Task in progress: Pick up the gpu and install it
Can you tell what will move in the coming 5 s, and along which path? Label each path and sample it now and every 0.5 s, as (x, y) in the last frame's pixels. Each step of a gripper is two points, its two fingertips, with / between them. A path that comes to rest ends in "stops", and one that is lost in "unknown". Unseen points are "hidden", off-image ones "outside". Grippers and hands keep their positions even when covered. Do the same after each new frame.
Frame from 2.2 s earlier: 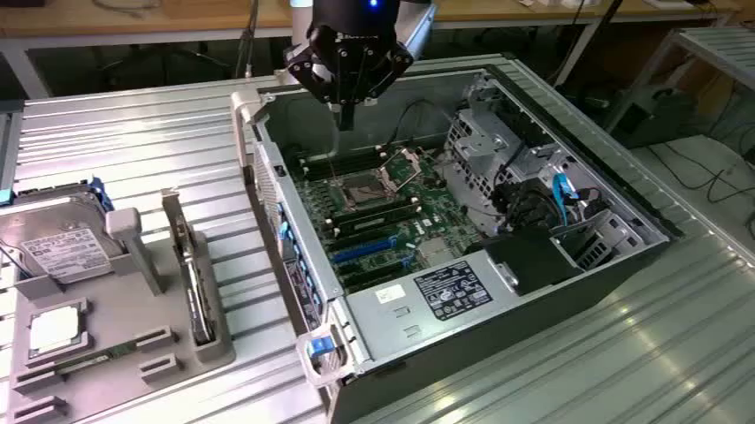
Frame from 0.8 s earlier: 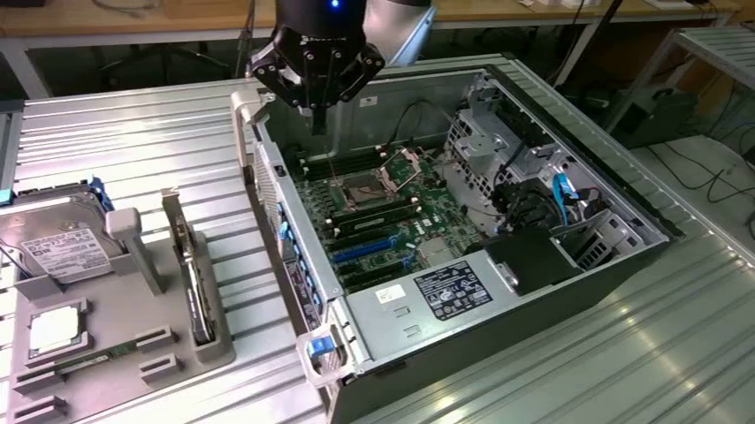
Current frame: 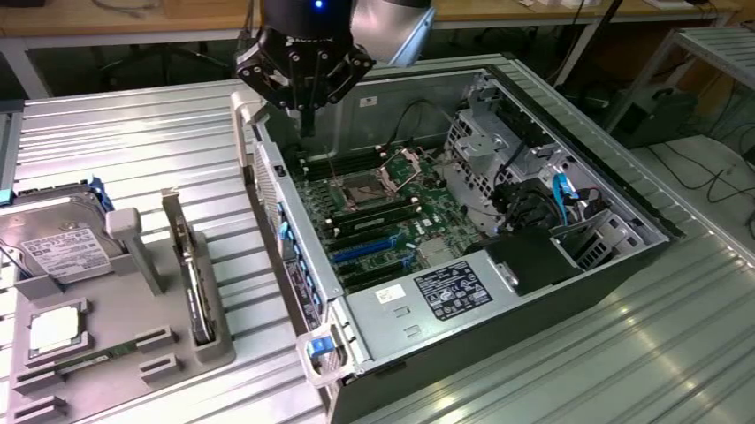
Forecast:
gripper: (307, 130)/(306, 130) (301, 130)/(301, 131) (295, 132)/(294, 132) (290, 132)/(290, 132) (285, 133)/(285, 133) (280, 134)/(280, 134) (274, 135)/(274, 135) (267, 136)/(267, 136) (260, 137)/(260, 137) (254, 138)/(253, 138) (247, 139)/(247, 140)

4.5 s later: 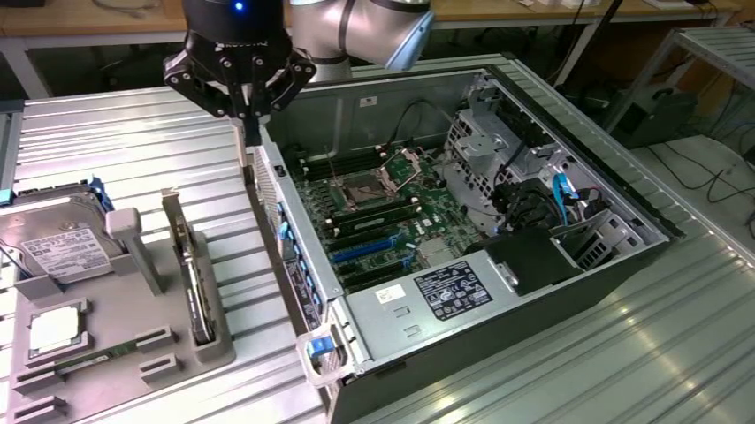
gripper: (254, 138)/(253, 138) (247, 139)/(247, 140) (240, 141)/(239, 141) (232, 142)/(231, 142) (223, 144)/(222, 144) (215, 145)/(215, 145) (208, 146)/(208, 146) (199, 147)/(199, 148) (191, 149)/(191, 149) (182, 150)/(181, 150) (175, 152)/(174, 152)

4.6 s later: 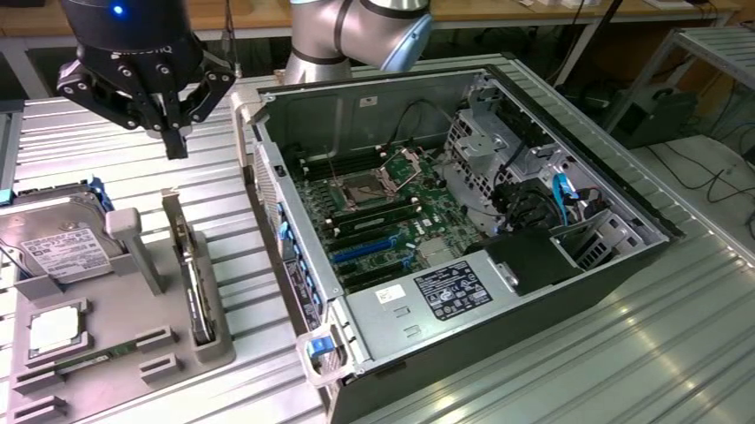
gripper: (181, 151)/(180, 151) (173, 152)/(172, 152) (165, 153)/(164, 153) (155, 155)/(154, 155) (148, 156)/(147, 156) (148, 156)/(147, 156) (148, 156)/(147, 156) (148, 156)/(146, 156) (162, 154)/(132, 158) (172, 151)/(120, 158) (174, 162)/(121, 169)

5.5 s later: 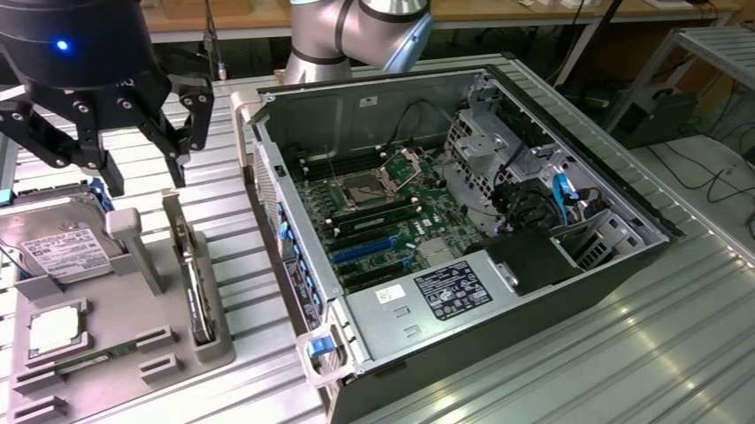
gripper: (178, 181)/(123, 190) (181, 193)/(125, 203) (180, 197)/(126, 210) (181, 205)/(127, 219) (186, 209)/(124, 226) (188, 216)/(125, 234) (200, 213)/(110, 238) (201, 218)/(112, 243) (203, 224)/(116, 247) (204, 230)/(121, 252) (203, 237)/(129, 256)

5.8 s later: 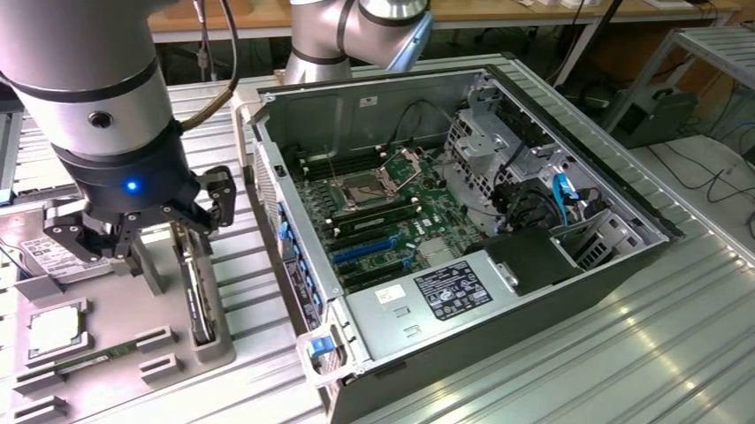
gripper: (205, 246)/(142, 264) (206, 251)/(145, 269) (209, 255)/(149, 273) (209, 257)/(150, 275) (209, 257)/(150, 275) (209, 257)/(150, 275) (211, 260)/(152, 278) (213, 264)/(156, 281) (215, 268)/(159, 286) stops

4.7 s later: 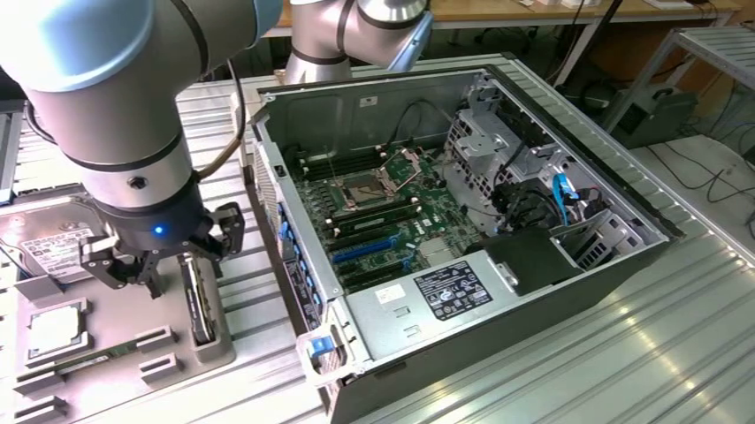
gripper: (216, 270)/(161, 287) (217, 274)/(163, 291) (219, 278)/(166, 295) (219, 278)/(166, 295) (213, 281)/(173, 294) (212, 282)/(177, 293) (206, 285)/(184, 291) stops

